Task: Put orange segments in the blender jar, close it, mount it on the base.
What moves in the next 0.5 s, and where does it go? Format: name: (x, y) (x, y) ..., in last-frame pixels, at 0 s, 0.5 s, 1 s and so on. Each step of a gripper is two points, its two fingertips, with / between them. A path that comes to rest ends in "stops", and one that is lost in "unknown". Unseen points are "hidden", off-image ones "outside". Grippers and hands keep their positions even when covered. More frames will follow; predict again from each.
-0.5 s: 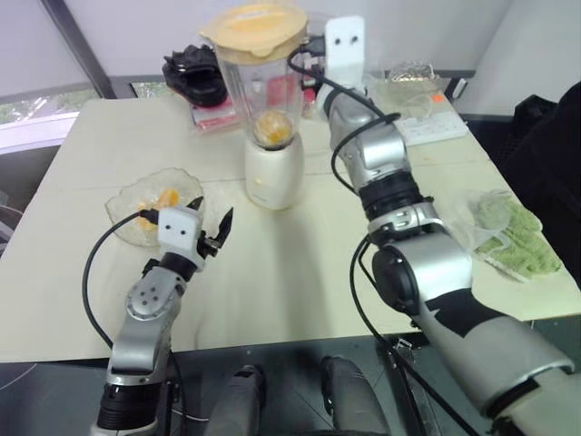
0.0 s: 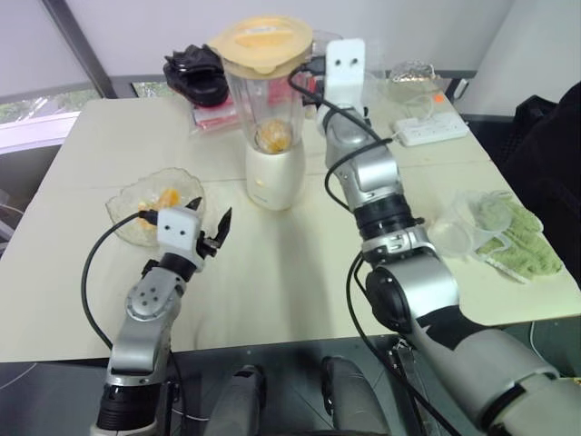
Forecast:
right gripper: (307, 83)/(349, 78) (307, 119)/(355, 114)

